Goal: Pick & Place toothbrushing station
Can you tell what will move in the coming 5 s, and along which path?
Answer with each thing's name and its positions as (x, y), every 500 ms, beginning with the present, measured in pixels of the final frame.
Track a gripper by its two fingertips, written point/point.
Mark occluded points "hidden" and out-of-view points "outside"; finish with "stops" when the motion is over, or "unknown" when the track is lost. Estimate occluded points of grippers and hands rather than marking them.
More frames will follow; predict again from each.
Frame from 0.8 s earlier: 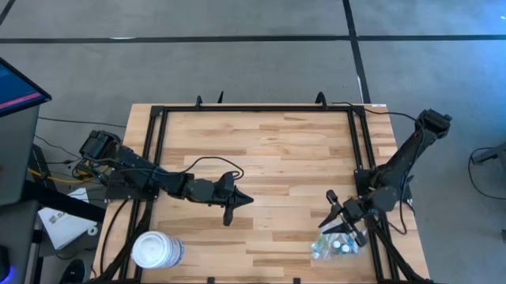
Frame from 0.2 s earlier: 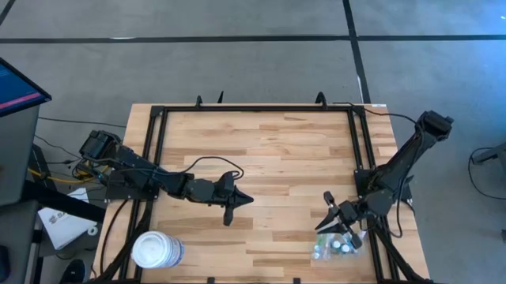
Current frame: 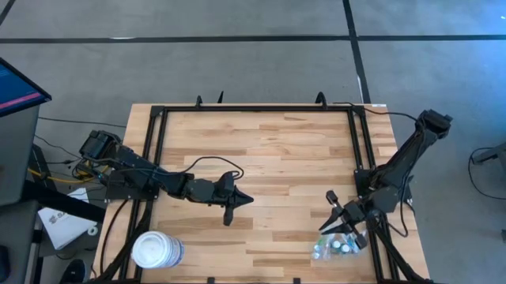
robot's left gripper: (253, 200)/(253, 200) (253, 200)/(253, 200) (254, 197)/(254, 197) (254, 190)/(254, 190) (254, 188)/(254, 188) (253, 186)/(253, 186) (226, 169)/(226, 169) (210, 170)/(210, 170) (197, 163)/(197, 163) (198, 166)/(198, 166) (203, 171)/(203, 171)
robot's right gripper: (321, 233)/(319, 231) (318, 222)/(317, 219) (312, 198)/(311, 195) (308, 161)/(308, 158) (308, 163)/(308, 161) (307, 170)/(307, 168) (314, 173)/(314, 170) stops

